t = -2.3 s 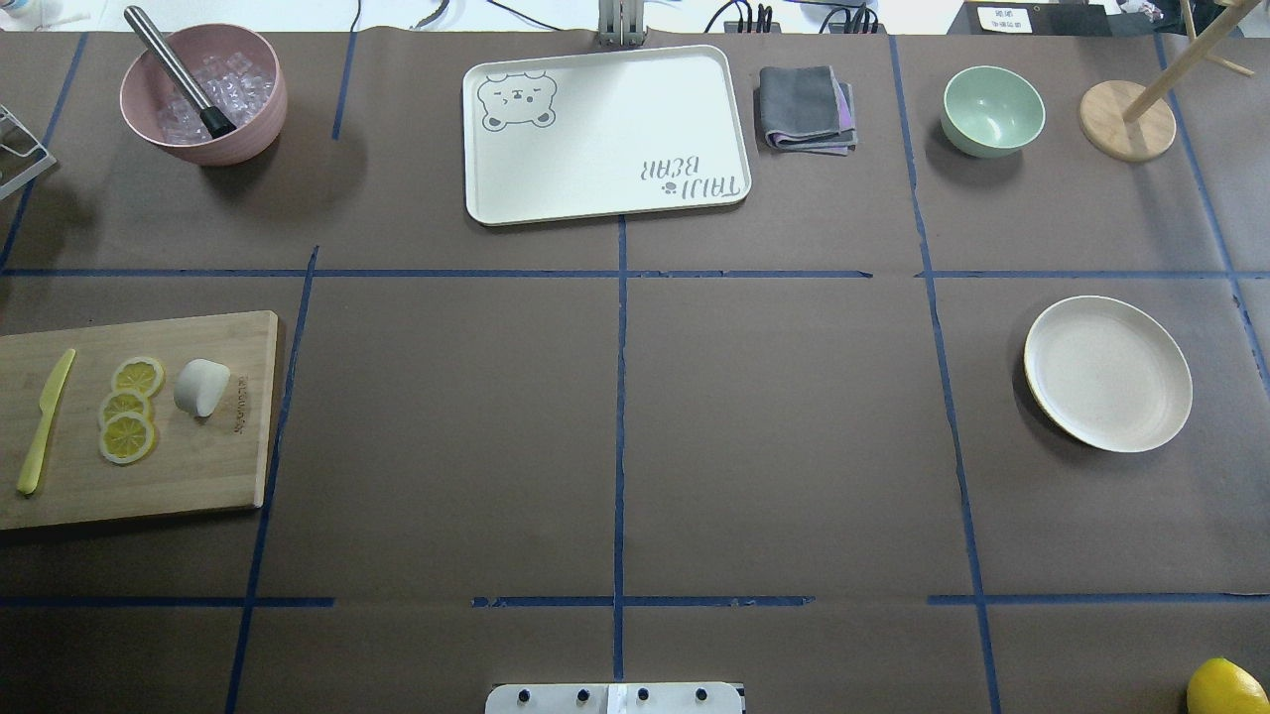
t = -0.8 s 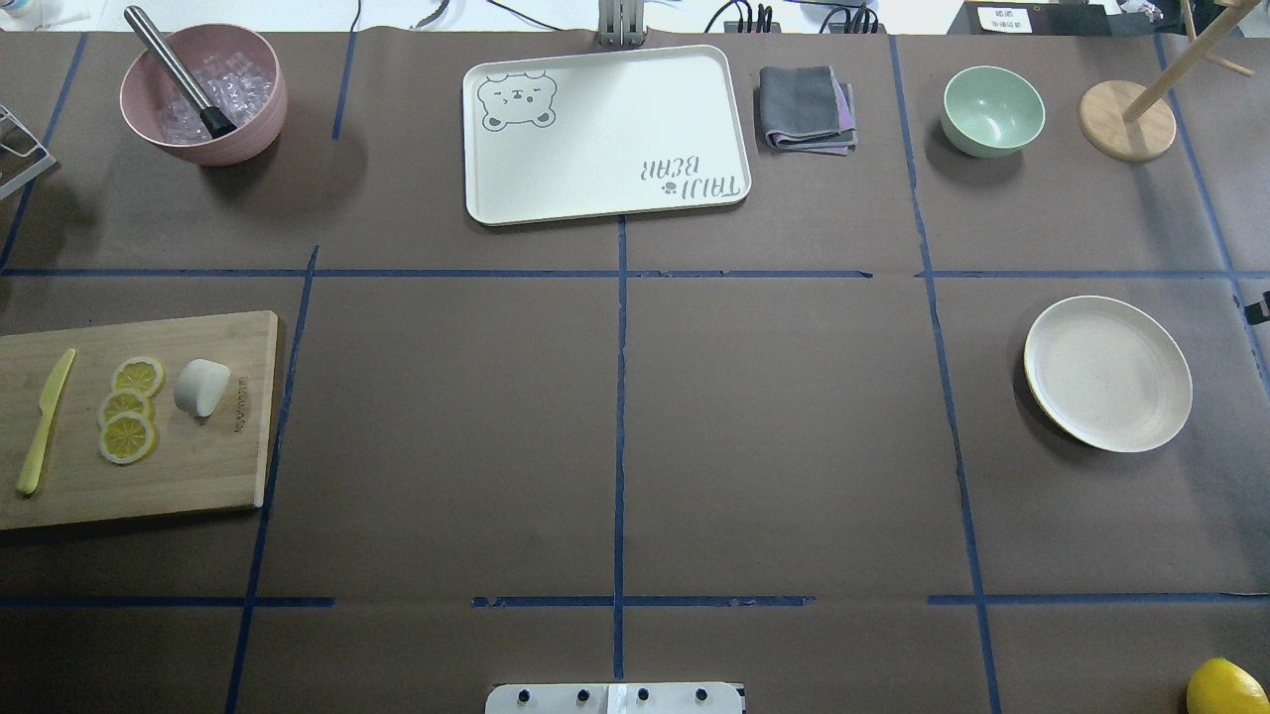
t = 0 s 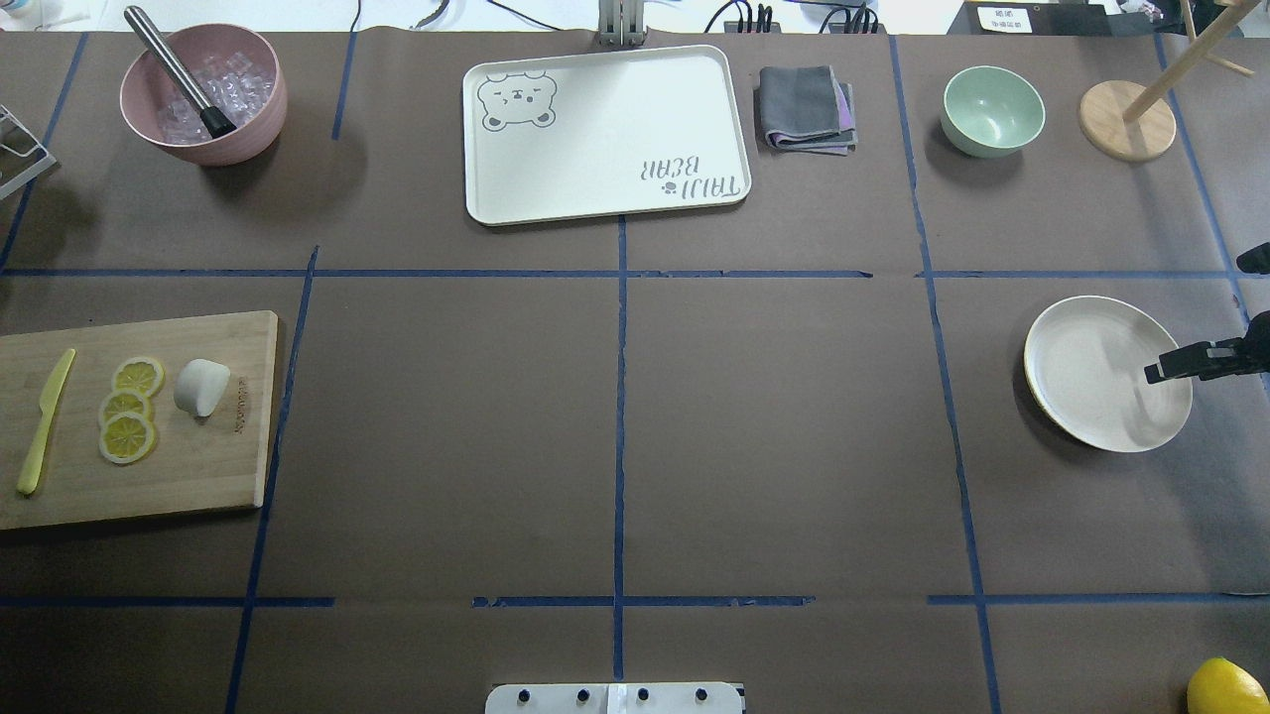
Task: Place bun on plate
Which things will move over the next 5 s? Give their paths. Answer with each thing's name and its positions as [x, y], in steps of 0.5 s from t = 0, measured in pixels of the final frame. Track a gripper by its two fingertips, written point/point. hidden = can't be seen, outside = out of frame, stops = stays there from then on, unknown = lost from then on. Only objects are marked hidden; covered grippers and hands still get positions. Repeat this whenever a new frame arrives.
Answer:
round cream plate: [1107, 373] [1087, 365] [1067, 357] [950, 303] [756, 300] [640, 356] [617, 395] stops
robot's right gripper: [1143, 375]/[1194, 372] [1159, 381]/[1170, 380] [1142, 357]/[1146, 357] [1023, 293]/[1026, 293] [819, 292]/[822, 292] [712, 355]/[715, 355] [690, 399]/[694, 399] [694, 369]/[726, 373] [801, 283]/[878, 283] [1060, 225]/[1136, 203] outside

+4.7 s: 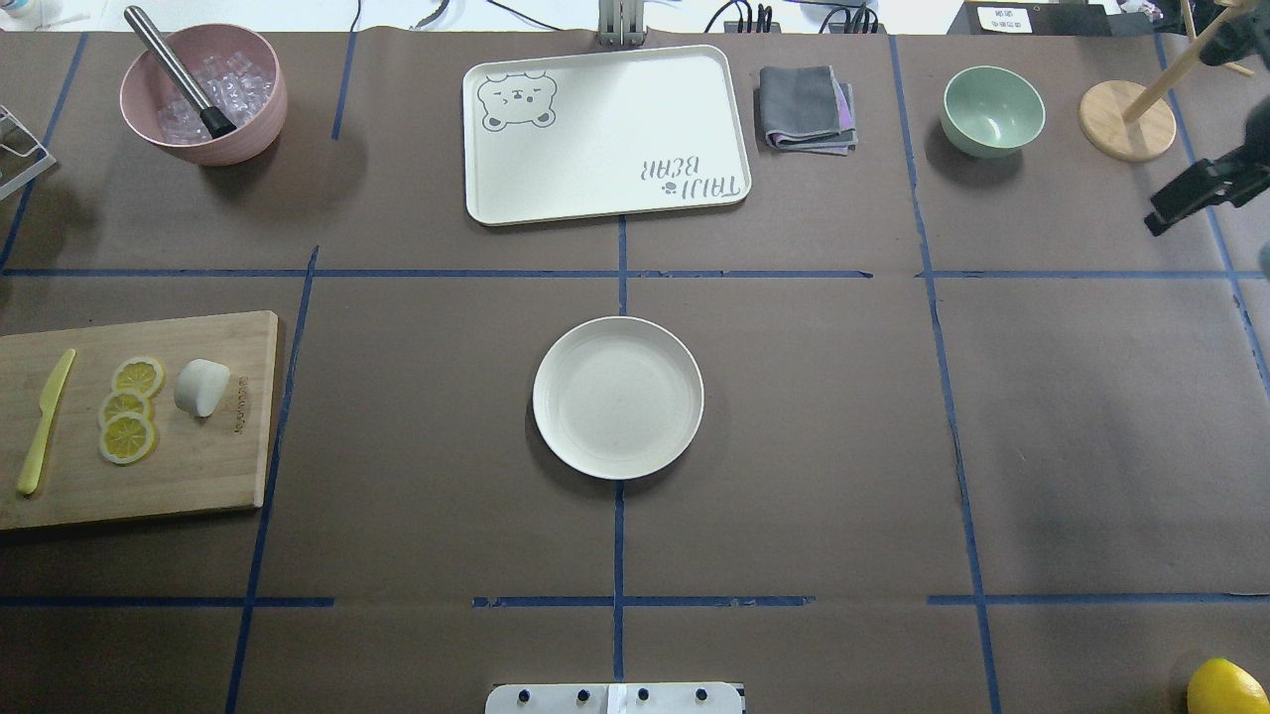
white bun: [200, 387] [200, 387] [200, 387] [200, 387] [200, 387] [201, 388] [202, 389] [204, 388] [301, 348] [449, 331] [565, 376]
robot's left gripper: outside outside outside [54, 268]/[124, 282] [151, 317]/[220, 336] [168, 354]/[232, 376] [183, 381]/[234, 400] [205, 390]/[221, 396] [288, 338]/[309, 342] [458, 327]/[483, 326] [592, 370]/[616, 368]
robot's right gripper: [1155, 231]/[1229, 205] outside outside outside stops

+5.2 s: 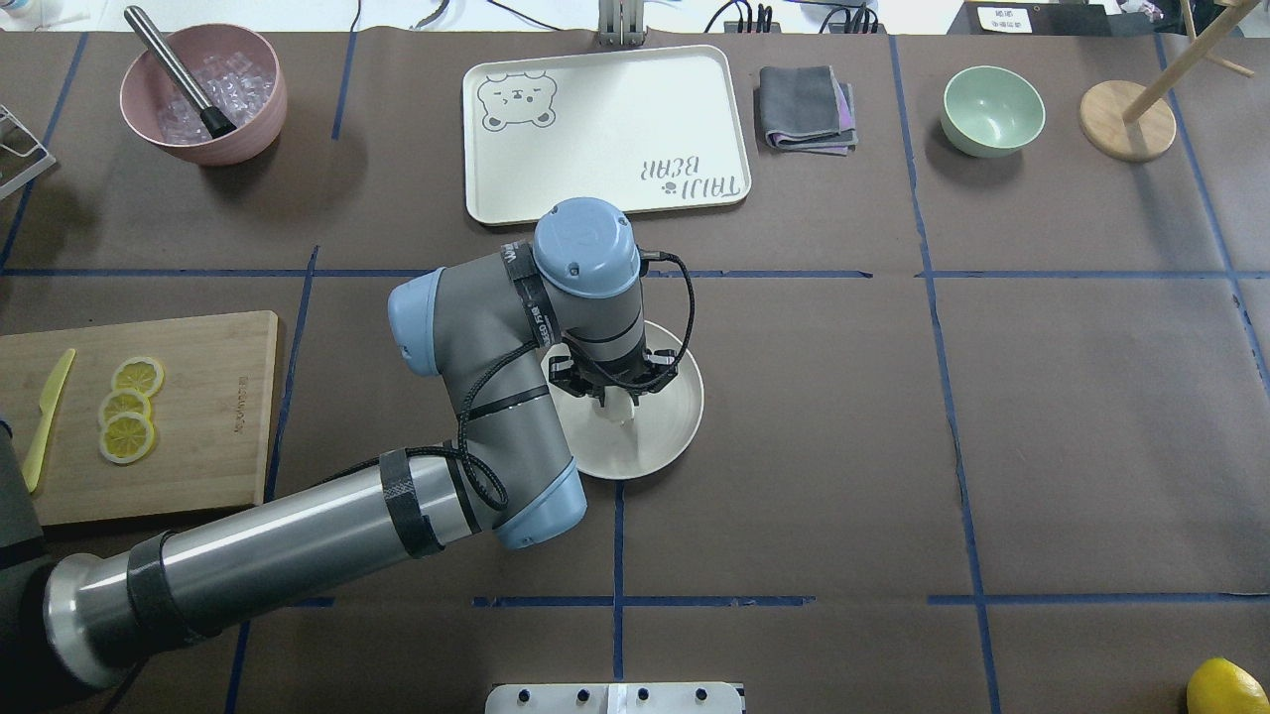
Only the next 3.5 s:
robot's left gripper: [605, 397]/[632, 395] [608, 413]/[645, 412] [562, 384]/[637, 384] [318, 343]/[391, 367] outside/[72, 304] outside outside outside

